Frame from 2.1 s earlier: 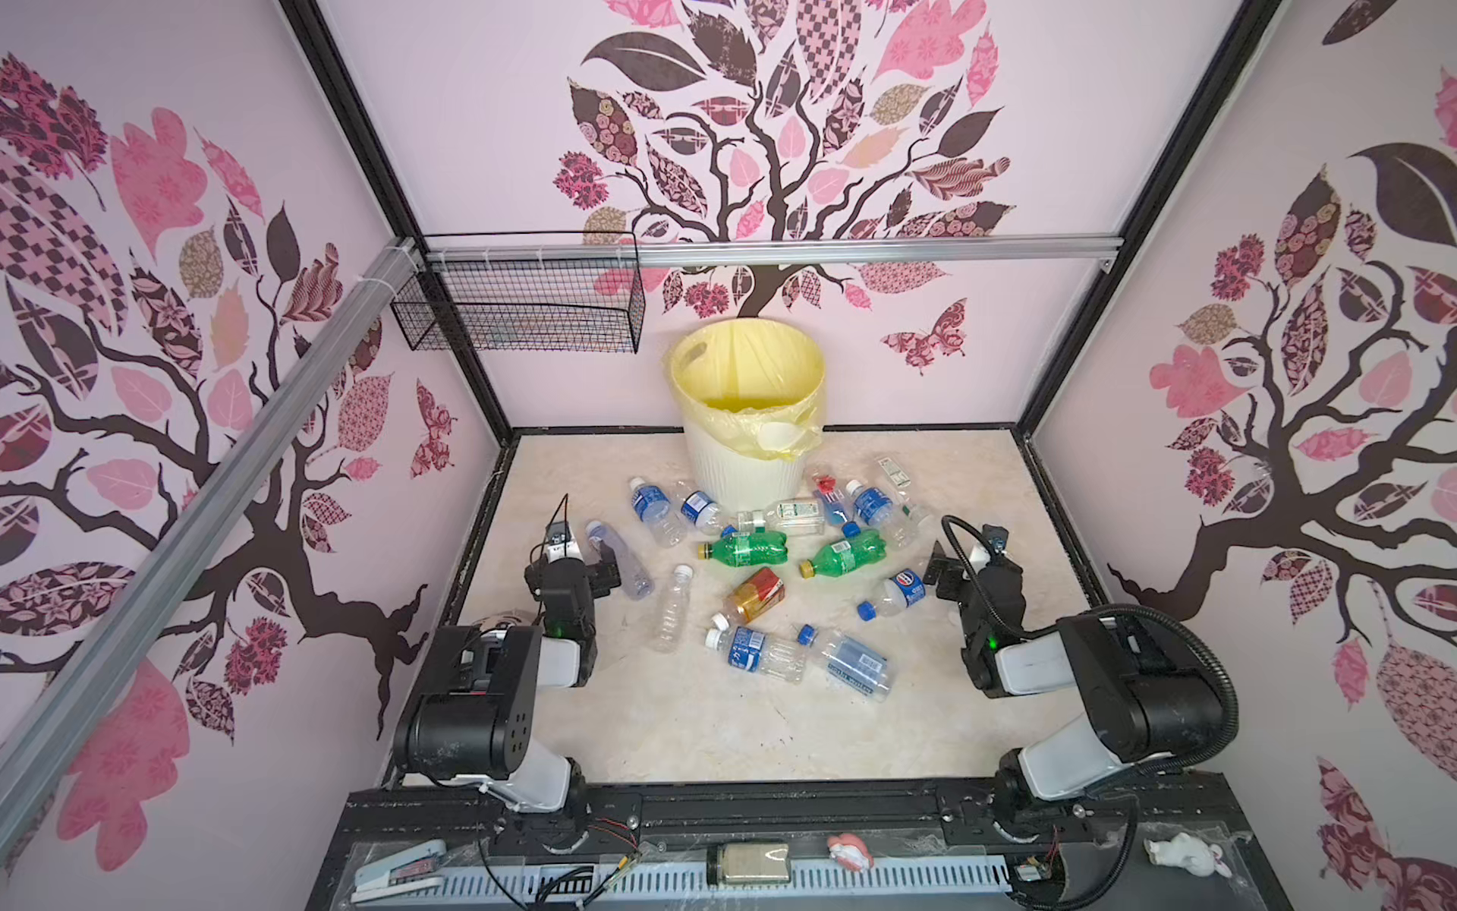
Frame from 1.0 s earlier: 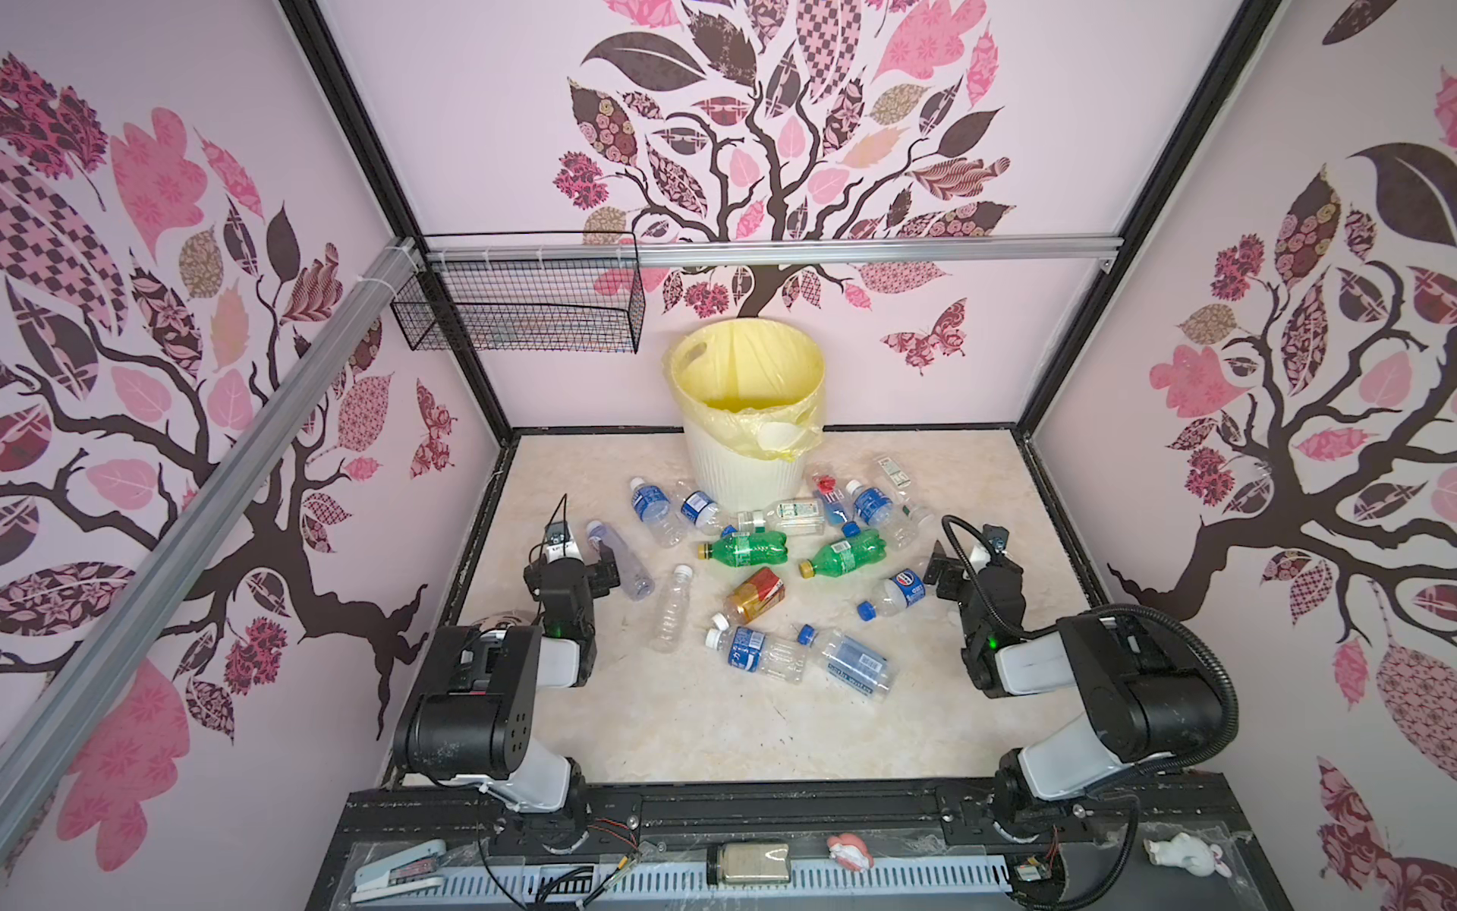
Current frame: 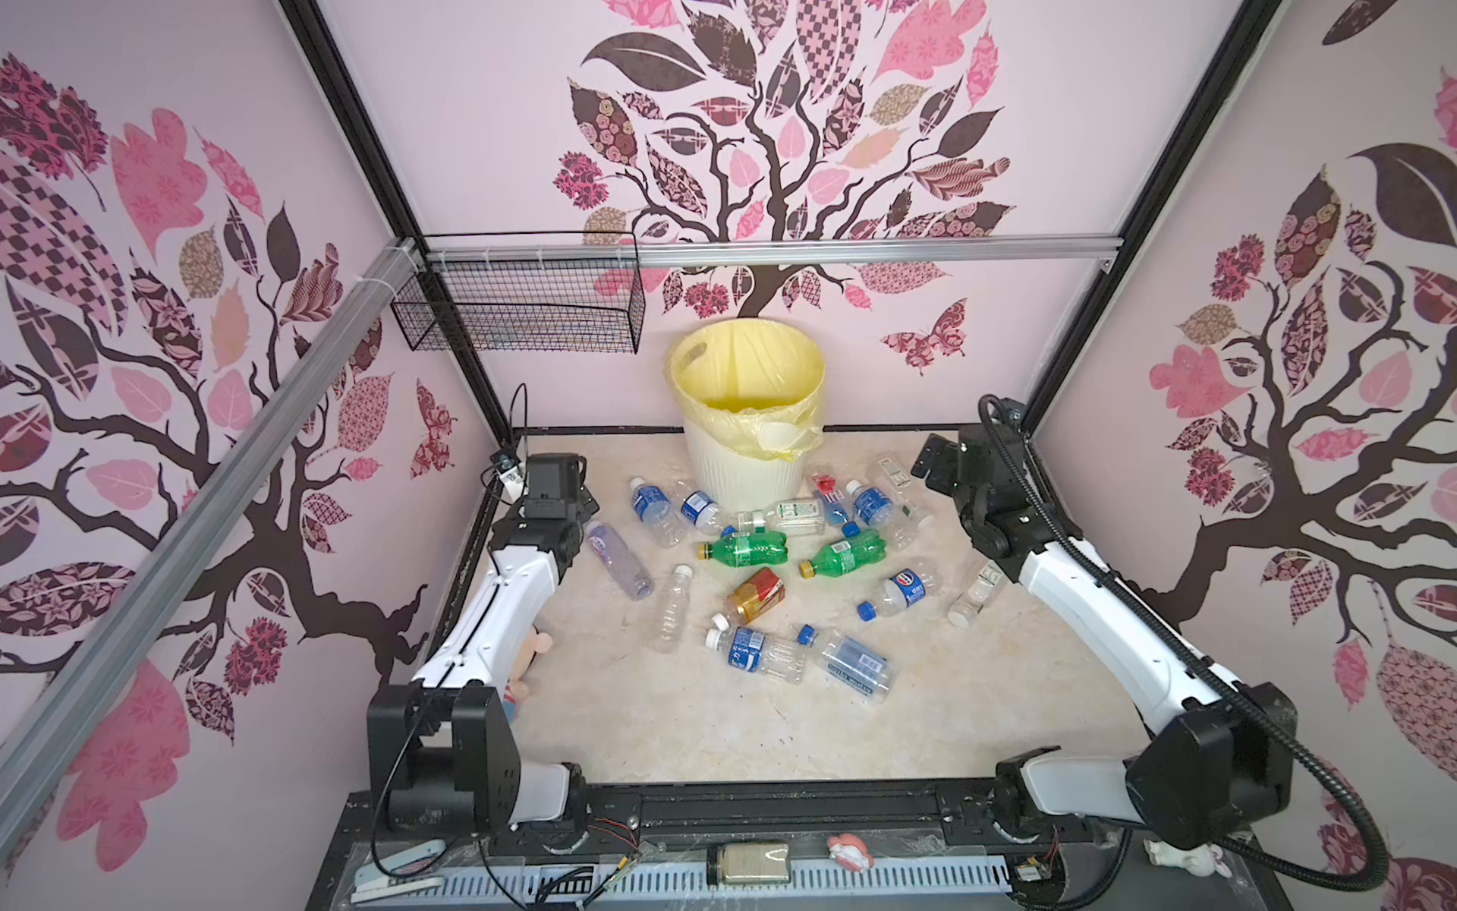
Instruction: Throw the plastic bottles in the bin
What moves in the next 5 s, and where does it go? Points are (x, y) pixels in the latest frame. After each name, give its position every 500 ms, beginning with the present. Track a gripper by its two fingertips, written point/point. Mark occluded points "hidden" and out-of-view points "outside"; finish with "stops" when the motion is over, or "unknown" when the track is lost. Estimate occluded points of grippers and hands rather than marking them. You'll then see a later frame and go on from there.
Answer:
purple-tinted plastic bottle: (617, 558) (617, 558) (617, 558) (615, 560) (615, 557) (630, 539) (670, 507) (692, 489) (704, 473) (716, 457) (733, 422)
robot's left gripper: (517, 525)/(568, 492) (556, 581)/(602, 545) (578, 574)/(621, 544) (596, 569)/(627, 548) (599, 569)/(621, 554) (622, 544)/(642, 527) (670, 517)/(689, 496) (690, 498)/(706, 473) (698, 498)/(713, 473) (695, 496)/(712, 468) (661, 438)/(688, 383)
robot's right gripper: (930, 443)/(989, 466) (840, 468)/(903, 474) (777, 501)/(839, 484) (770, 504)/(832, 487) (763, 513)/(823, 494) (747, 508)/(805, 488) (720, 507)/(773, 494) (699, 520)/(744, 515) (693, 521)/(729, 518) (696, 515)/(719, 514) (739, 463)/(760, 463)

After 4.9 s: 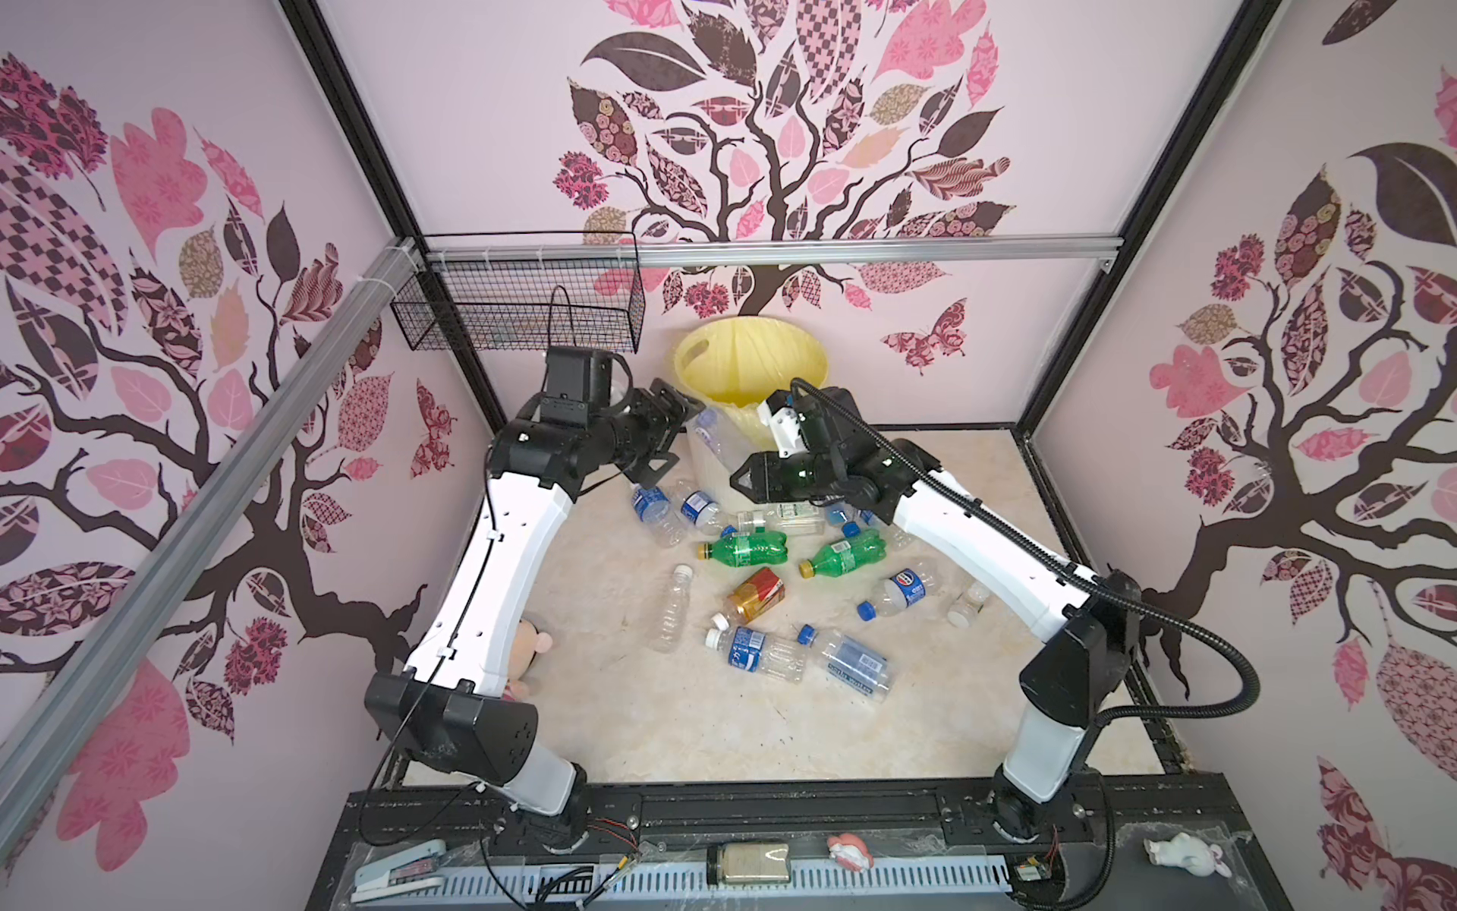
purple-tinted plastic bottle: (726, 444) (760, 333) hidden hidden hidden hidden hidden hidden hidden hidden hidden
clear ribbed plastic bottle: (672, 606) (672, 606) (672, 606) (672, 606) (672, 606) (672, 606) (672, 606) (672, 606) (671, 606) (681, 583) (726, 556)
robot's left gripper: (676, 456)/(702, 408) (639, 419)/(668, 363) (632, 425)/(667, 372) (626, 441)/(665, 390) (639, 457)/(703, 444) (613, 500)/(674, 489) (624, 592)/(681, 580) (643, 629)/(692, 616) (658, 631)/(687, 624) (669, 615)/(697, 608) (726, 575)/(753, 570)
robot's right gripper: (730, 482)/(751, 481) (755, 391)/(779, 390) (759, 316)/(796, 316) (755, 364)/(812, 366) (791, 390)/(851, 393) (827, 469)/(888, 470) (823, 539)/(882, 535) (808, 537)/(867, 533) (796, 523)/(855, 521) (789, 522)/(845, 524) (775, 502)/(826, 515)

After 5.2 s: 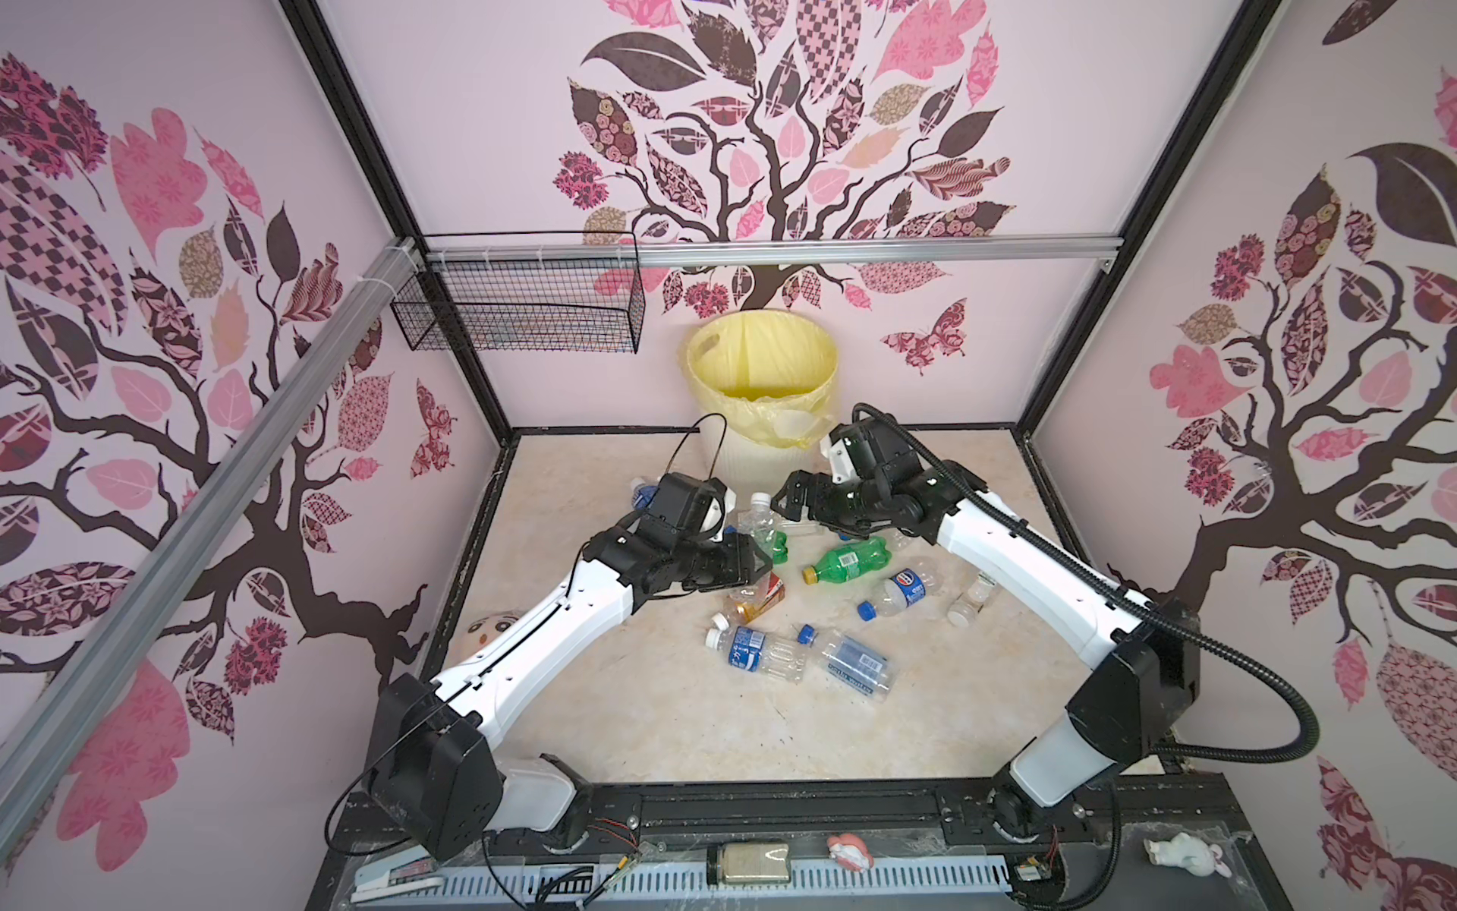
clear ribbed plastic bottle: (754, 544) (776, 544) (779, 542) (806, 490) (824, 381) (835, 278) hidden hidden hidden hidden hidden
robot's left gripper: (745, 572)/(771, 567) (768, 569)/(794, 567) (768, 571)/(797, 569) (761, 544)/(805, 540) (748, 477)/(808, 476) (736, 405)/(803, 405) (722, 421)/(788, 419) (707, 438)/(771, 430) (729, 475)/(791, 469) (787, 507)/(849, 512) (850, 539)/(910, 554)
robot's right gripper: (772, 504)/(820, 519) (771, 500)/(804, 513) (775, 500)/(790, 507) (797, 455)/(813, 460) (838, 343)/(857, 347) (870, 198)/(893, 204) (772, 303)/(813, 311) (796, 289)/(852, 303) (849, 357)/(912, 368) (973, 470)/(1032, 500) (976, 540)/(1029, 576)

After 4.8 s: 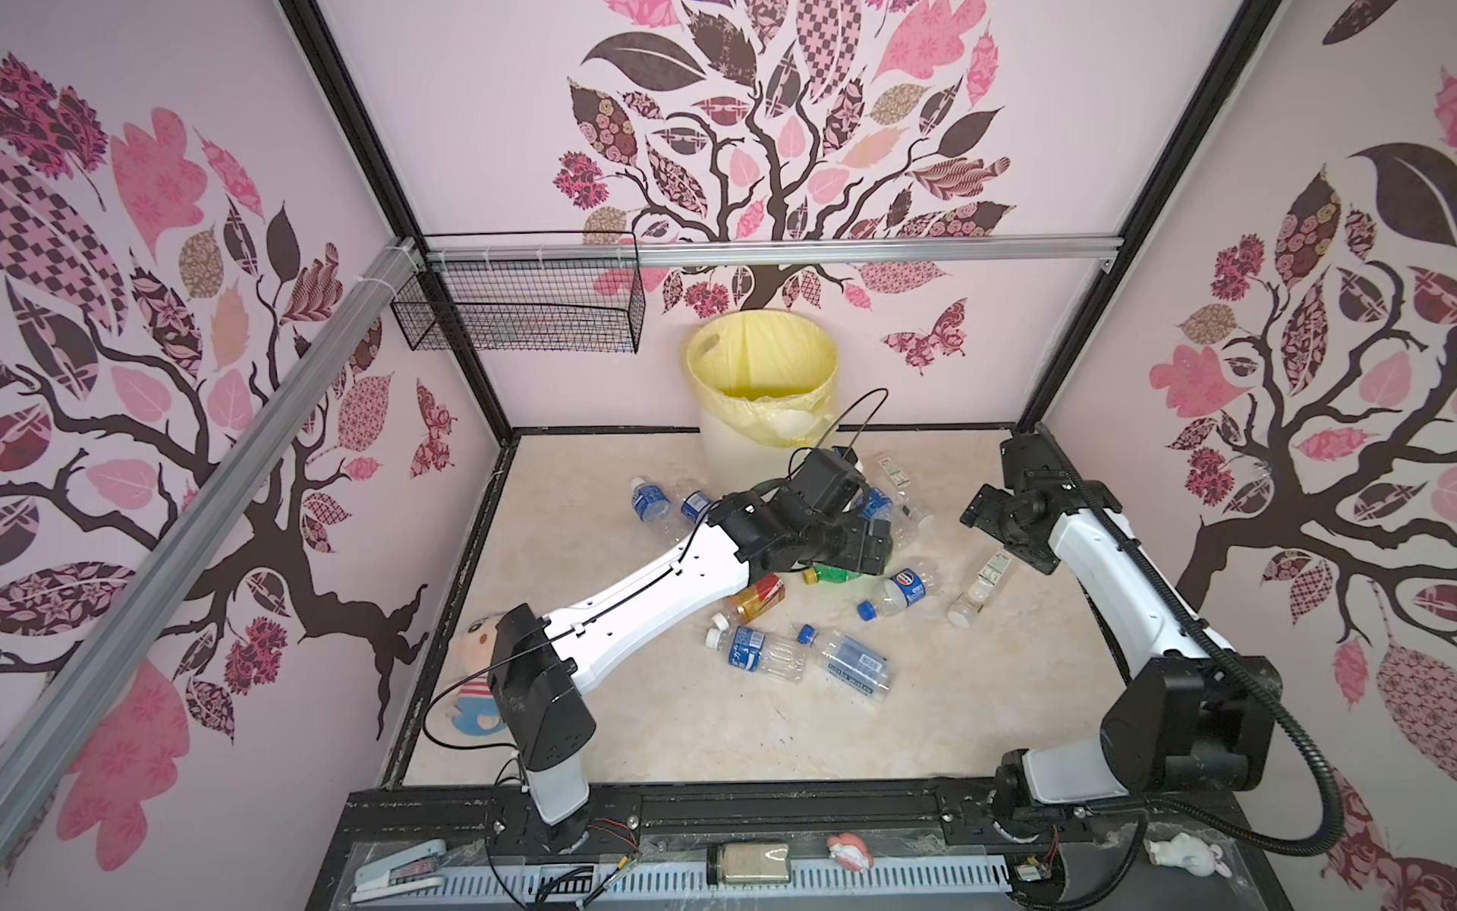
clear bottle with white label: (981, 588) (981, 588) (981, 588) (974, 585) (974, 522) (949, 433) (912, 382) (857, 386) (826, 382) (818, 378) (800, 361)
robot's left gripper: (828, 534)/(888, 546) (867, 548)/(927, 564) (876, 555)/(935, 572) (869, 557)/(929, 574) (862, 528)/(926, 546) (840, 470)/(906, 480) (797, 433)/(863, 439) (781, 404)/(838, 406) (793, 413)/(832, 416) (803, 411)/(830, 412) (793, 409)/(818, 409)
robot's right gripper: (979, 518)/(1035, 553) (972, 556)/(1022, 593) (968, 563)/(1005, 592) (966, 571)/(992, 591) (968, 503)/(990, 525) (957, 405)/(975, 429) (896, 336)/(916, 358) (832, 347)/(852, 368) (819, 341)/(838, 363) (816, 347)/(835, 368) (810, 344)/(841, 376)

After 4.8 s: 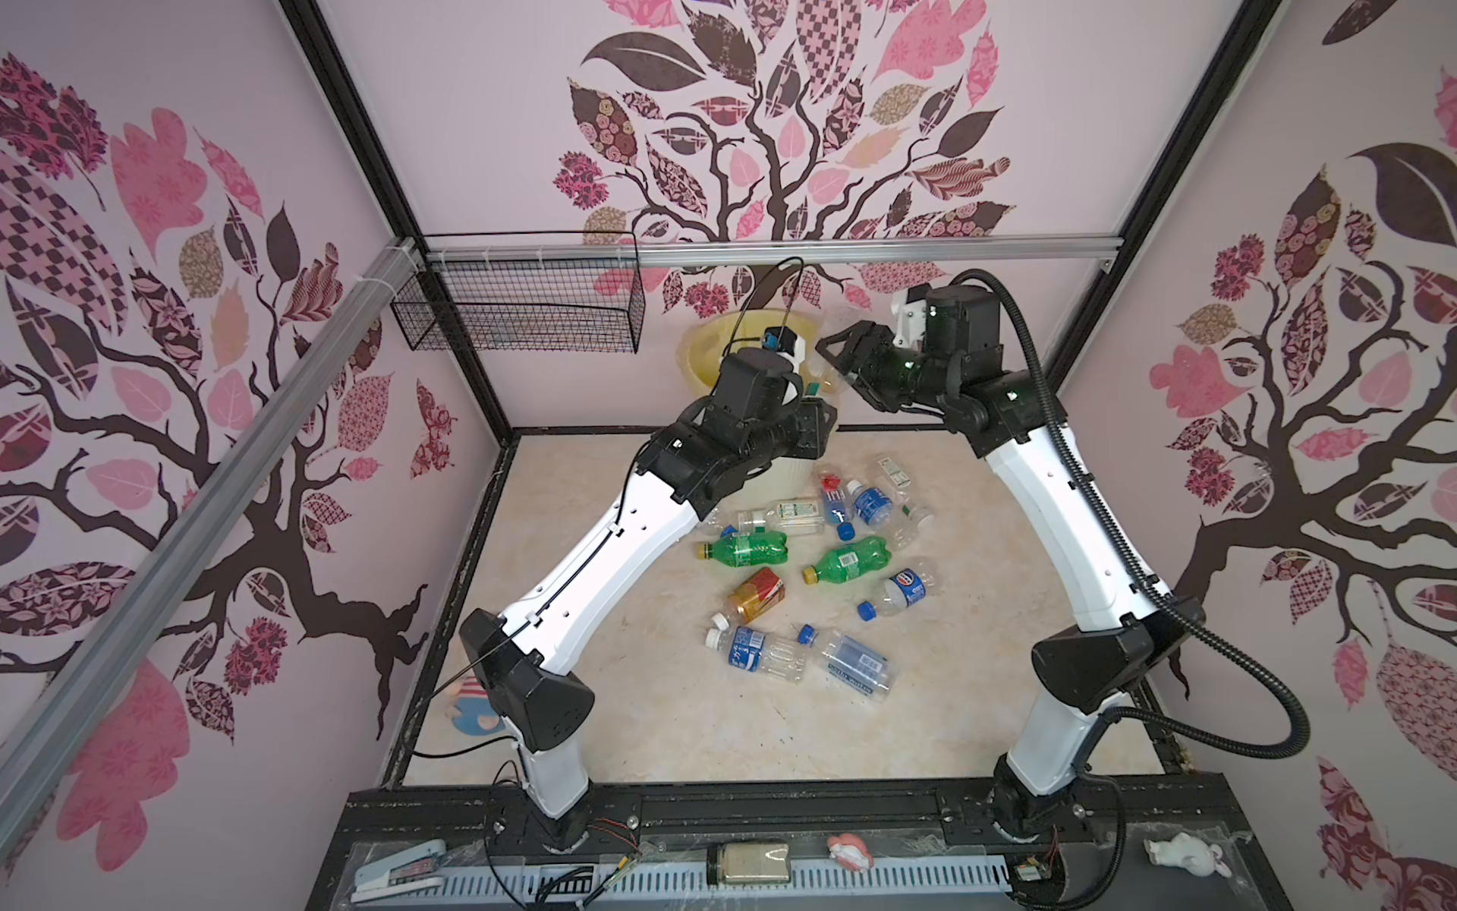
clear bottle with white label: (817, 378) (774, 336) (752, 270) (740, 212) hidden hidden hidden hidden hidden hidden hidden
robot's left gripper: (805, 412)/(831, 413) (758, 392)/(783, 390) (725, 334)/(750, 330) (729, 279)/(755, 275) (735, 362)/(789, 353) (727, 344)/(784, 335) (678, 352)/(737, 337) (615, 458)/(666, 432) (616, 512)/(663, 484) (630, 536)/(671, 508) (643, 542)/(675, 521)
robot's right gripper: (815, 346)/(838, 371) (810, 347)/(851, 380) (757, 385)/(818, 375) (777, 375)/(846, 359) (790, 375)/(861, 361) (793, 380)/(862, 369) (789, 387)/(858, 377) (772, 438)/(835, 424) (750, 475)/(809, 461) (723, 502)/(779, 487) (702, 490)/(756, 480)

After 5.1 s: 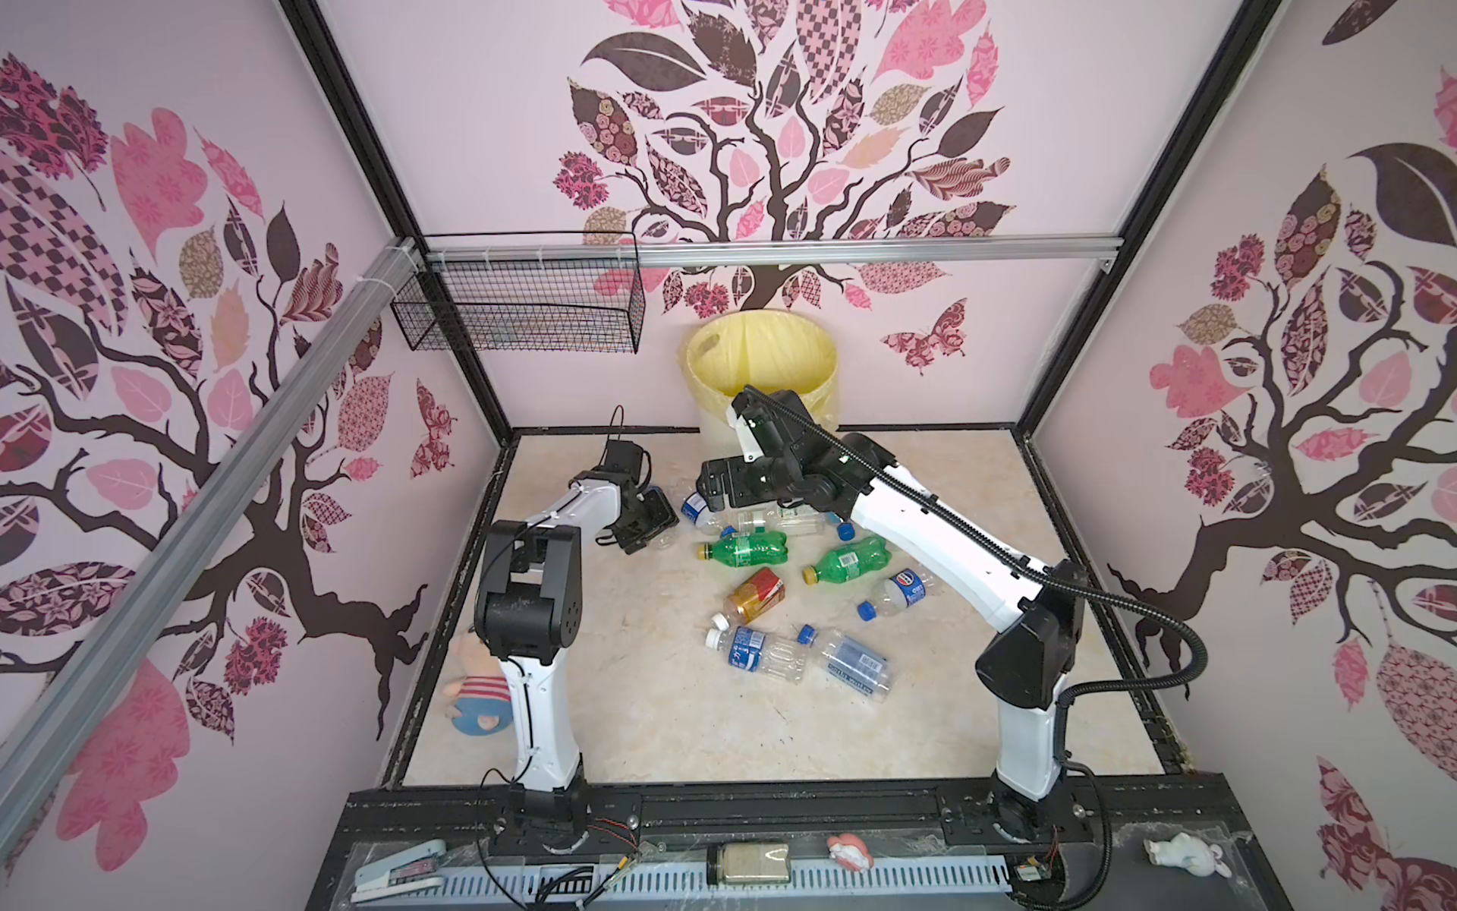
blue-label bottle with white cap: (656, 510) (656, 515) (656, 519) (665, 516) (698, 511) (740, 525) (744, 531) (744, 528) (748, 516) (755, 481) (772, 424)
robot's left gripper: (646, 541)/(673, 522) (649, 539)/(673, 524) (653, 548)/(675, 535) (658, 550)/(679, 536) (701, 552)/(723, 542) (733, 563)/(754, 557) (735, 564)/(756, 558) (737, 564)/(758, 558) (732, 558)/(759, 551) (718, 537)/(757, 528) (710, 491)/(760, 474)
robot's right gripper: (699, 485)/(753, 476) (708, 483)/(761, 478) (707, 488)/(760, 485) (711, 506)/(763, 505) (713, 498)/(765, 503) (728, 493)/(773, 504) (728, 506)/(765, 518) (730, 510)/(758, 521) (733, 501)/(759, 510) (741, 467)/(770, 471) (759, 409)/(790, 409)

